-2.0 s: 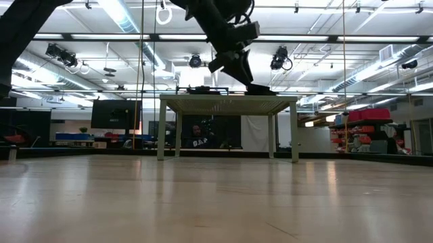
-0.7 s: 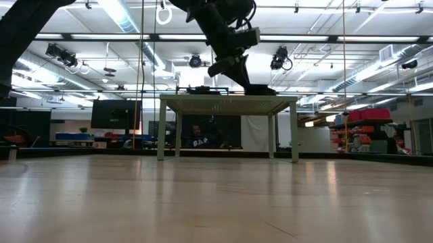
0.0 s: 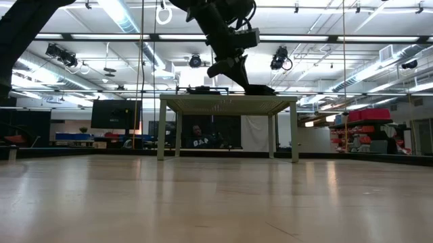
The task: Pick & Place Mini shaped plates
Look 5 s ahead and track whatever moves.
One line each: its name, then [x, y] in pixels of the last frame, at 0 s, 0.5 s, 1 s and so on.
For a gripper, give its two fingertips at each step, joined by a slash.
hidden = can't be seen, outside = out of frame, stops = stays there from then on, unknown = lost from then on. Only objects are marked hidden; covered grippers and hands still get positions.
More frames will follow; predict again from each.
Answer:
robot's left gripper: [247, 87]/[247, 87] [251, 84]/[250, 84] [255, 81]/[255, 81] [254, 80]/[253, 83] [250, 80]/[247, 85] [254, 78]/[252, 83] [251, 75]/[250, 80] [233, 77]/[231, 80] [230, 75]/[228, 73] [221, 77]/[216, 72] [147, 73]/[135, 65]

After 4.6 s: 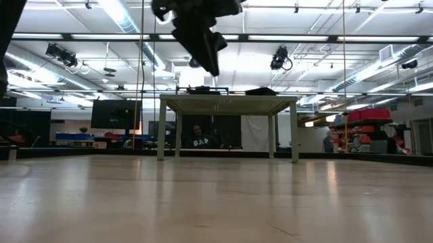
robot's left gripper: [217, 77]/[212, 73] [131, 74]/[118, 64] outside outside outside outside outside outside outside outside [8, 75]/[8, 75]

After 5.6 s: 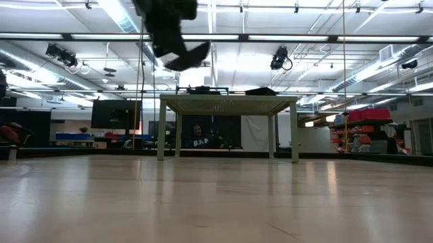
black rounded mini plate: [188, 57] [228, 50] [244, 65] [245, 81] hidden hidden hidden hidden hidden hidden hidden
robot's left gripper: [184, 57]/[184, 57] [227, 49]/[227, 49] [239, 57]/[239, 57] [239, 77]/[239, 77] [241, 76]/[242, 76] [240, 72]/[243, 72] [239, 41]/[242, 41] [246, 34]/[246, 34] [269, 25]/[269, 25] [244, 16]/[244, 16] [192, 32]/[192, 32]

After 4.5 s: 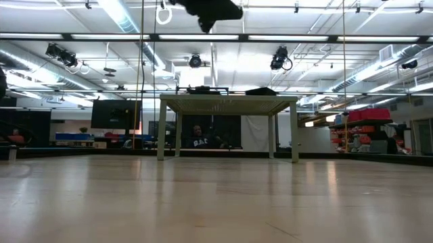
robot's left gripper: [244, 16]/[244, 16] [192, 32]/[192, 32] [133, 55]/[133, 54] [105, 65]/[105, 65] [105, 81]/[105, 81] [99, 74]/[99, 74] [93, 62]/[93, 62] [97, 50]/[97, 50] [100, 51]/[100, 51] stops

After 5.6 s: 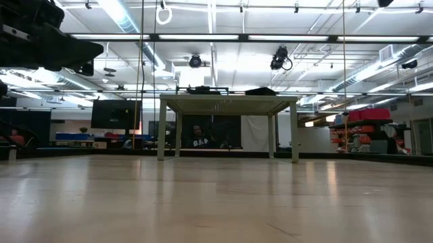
robot's right gripper: outside outside/[351, 0] [350, 32]/[350, 32] [348, 57]/[348, 57] [346, 63]/[346, 64] stops

